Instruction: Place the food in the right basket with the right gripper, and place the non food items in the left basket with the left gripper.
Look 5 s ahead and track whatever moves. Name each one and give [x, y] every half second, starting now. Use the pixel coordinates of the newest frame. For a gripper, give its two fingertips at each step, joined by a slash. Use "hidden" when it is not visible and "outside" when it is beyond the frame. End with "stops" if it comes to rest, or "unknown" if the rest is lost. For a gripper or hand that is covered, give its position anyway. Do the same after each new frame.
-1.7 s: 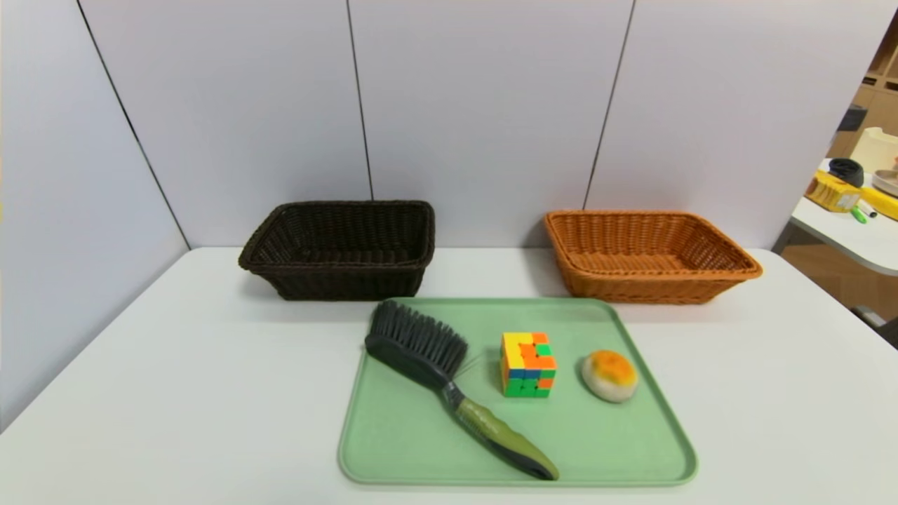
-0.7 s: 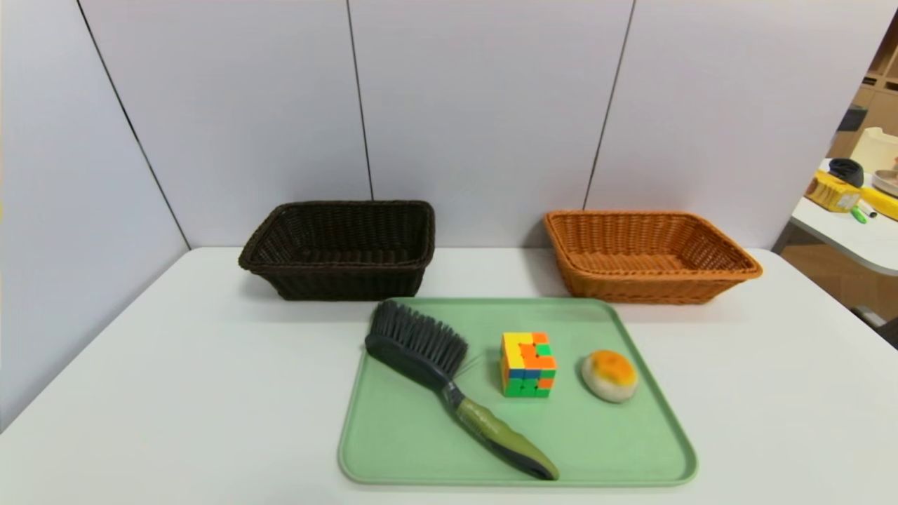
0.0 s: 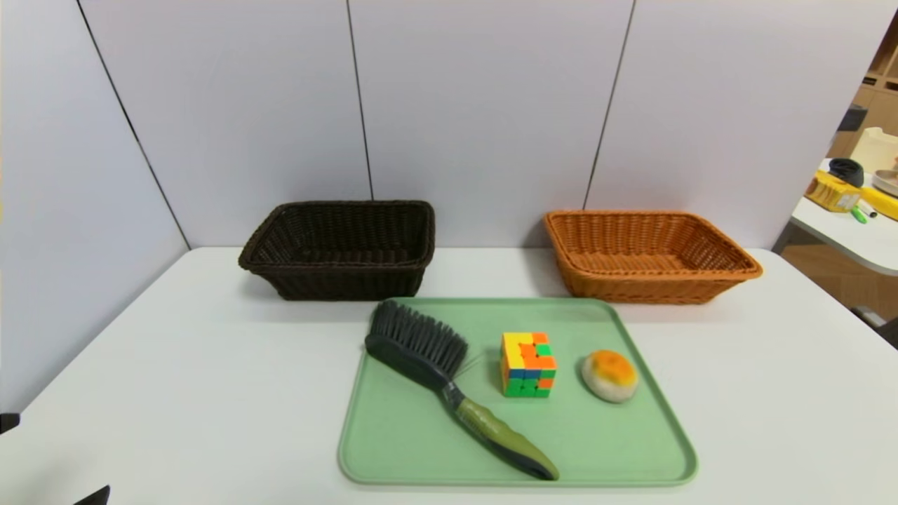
robot's left gripper: outside/[85, 500] [149, 357]/[201, 445] [286, 334]/[292, 441] [389, 311]/[379, 409] [454, 340]/[435, 440] [474, 350]/[447, 444] [484, 368]/[455, 453] [486, 376]/[457, 459] [486, 370]/[460, 451] [479, 380]/[452, 459] [482, 376]/[455, 452]

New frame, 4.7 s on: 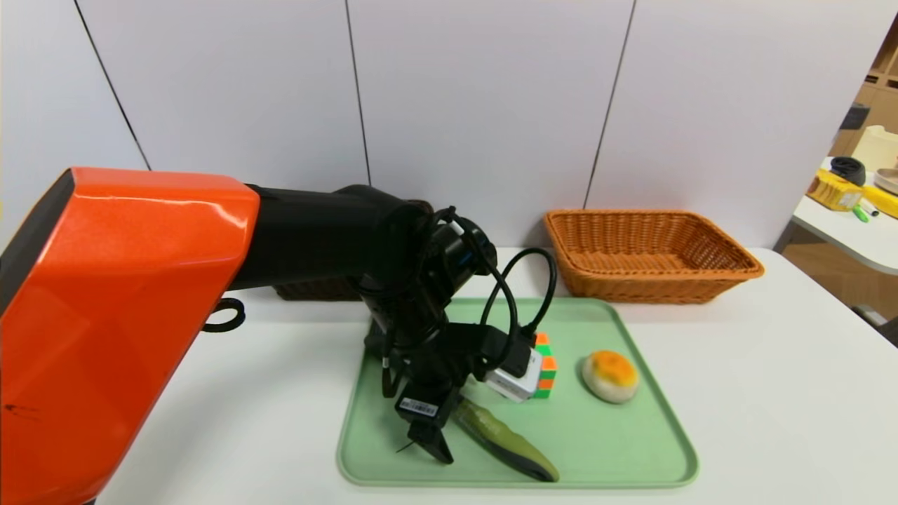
black brush with green handle: [453, 386] [453, 386] [453, 386] [453, 387] [450, 391] [439, 386] [436, 376] [434, 363] [424, 345] [404, 327] [375, 296]
robot's left gripper: [479, 378]/[451, 456] [479, 381]/[452, 457] [473, 381]/[445, 456] [473, 381]/[445, 455] [466, 400]/[456, 429] [464, 403]/[459, 418] [458, 387]/[453, 401] [451, 368]/[446, 383] [439, 348]/[434, 363] [416, 335]/[410, 350] [383, 302]/[378, 318]

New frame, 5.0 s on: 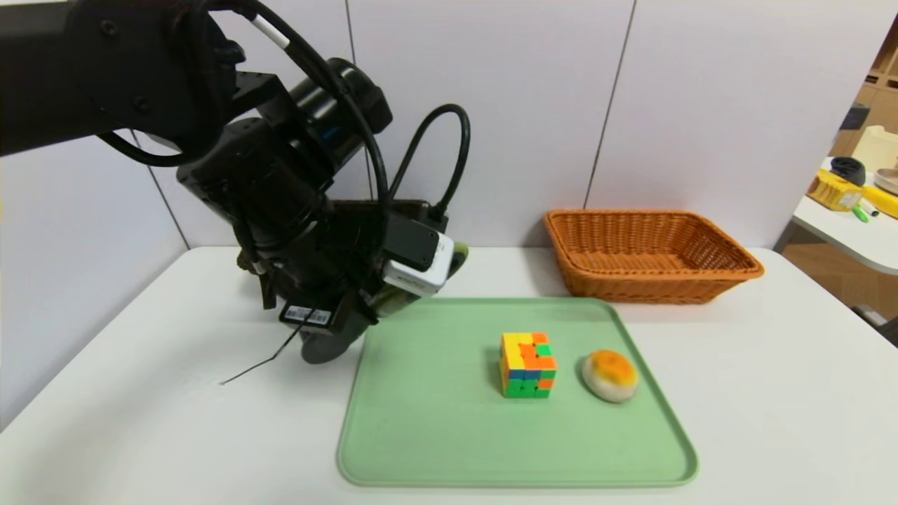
black brush with green handle: [375, 296] [344, 272] [313, 244] [314, 210] [343, 189] [349, 181] [334, 195] [333, 207] [334, 211] [336, 215] [341, 223]
robot's left gripper: [383, 302]/[378, 318] [351, 276]/[347, 291] [318, 249]/[314, 264] [316, 210]/[314, 225] [346, 190]/[345, 204] [360, 174]/[361, 187] [339, 190]/[340, 201] [341, 205]/[342, 215] [344, 211]/[345, 222] stops

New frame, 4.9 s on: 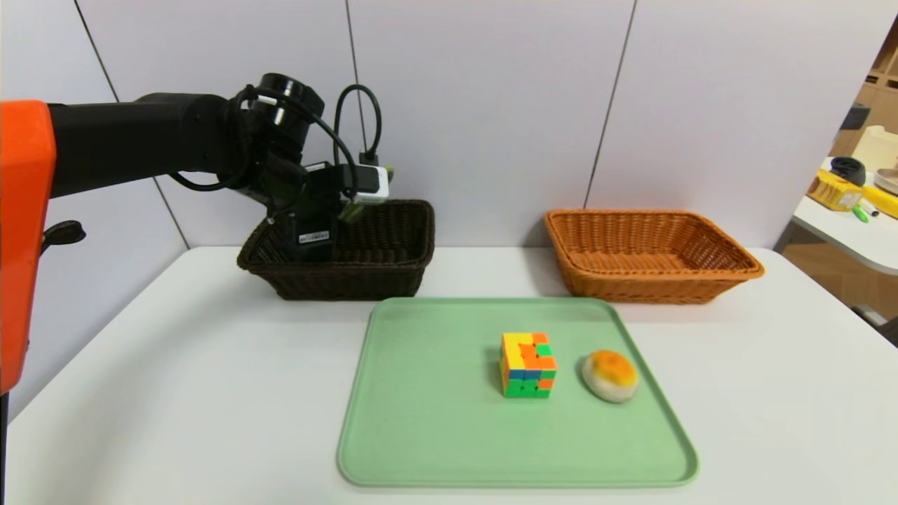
black brush with green handle: [337, 217] [354, 237] stops
robot's left gripper: [345, 215]/[345, 225] [343, 202]/[346, 239] [322, 187]/[325, 241] [330, 188]/[330, 256] [424, 222]/[421, 303] [509, 270]/[519, 359] [536, 303]/[551, 390] [533, 322]/[549, 404] [526, 321]/[542, 397] [531, 323]/[548, 396] [525, 329]/[542, 399]

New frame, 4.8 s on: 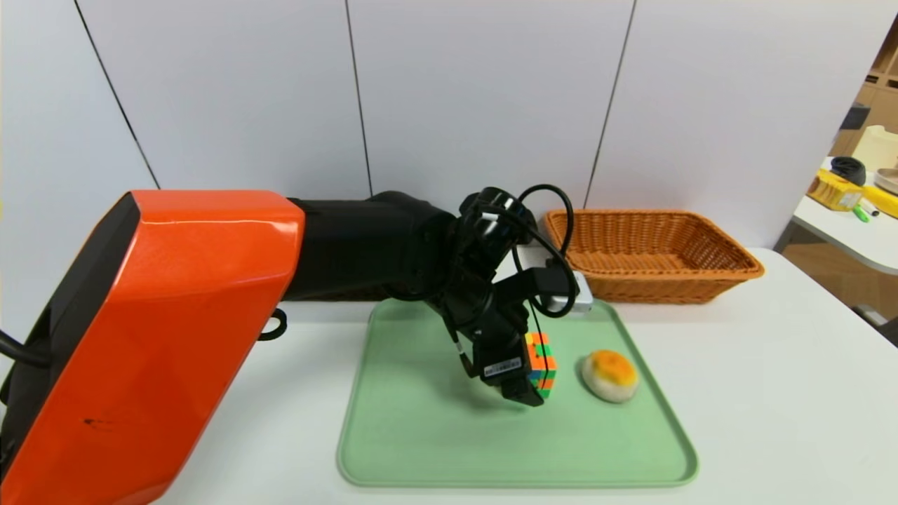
Rubik's cube: [528, 365] [530, 367] [525, 362] [475, 308] [406, 253] [348, 215] [317, 212] [305, 224] [299, 233] stops
robot's left gripper: [525, 326]/[542, 397] [526, 338]/[538, 393] [526, 343]/[535, 382] [474, 286]/[483, 323] [398, 232]/[410, 264] [333, 201]/[350, 225] [305, 199]/[323, 220] [297, 209]/[315, 229] [290, 203]/[317, 233] [275, 203]/[308, 242] [218, 236]/[257, 291]

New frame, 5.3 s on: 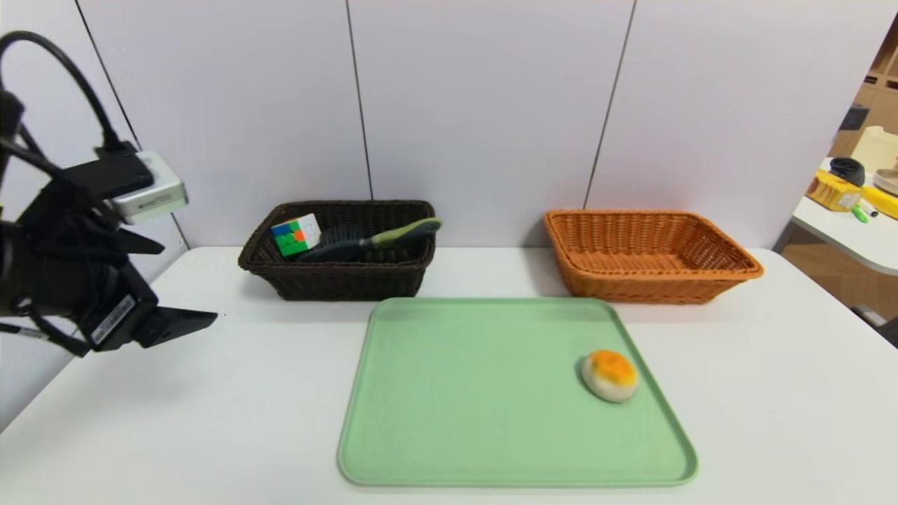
robot's left gripper: [152, 252]/[207, 315] [32, 333]/[126, 389] outside/[75, 418] outside/[64, 504] outside outside outside stops

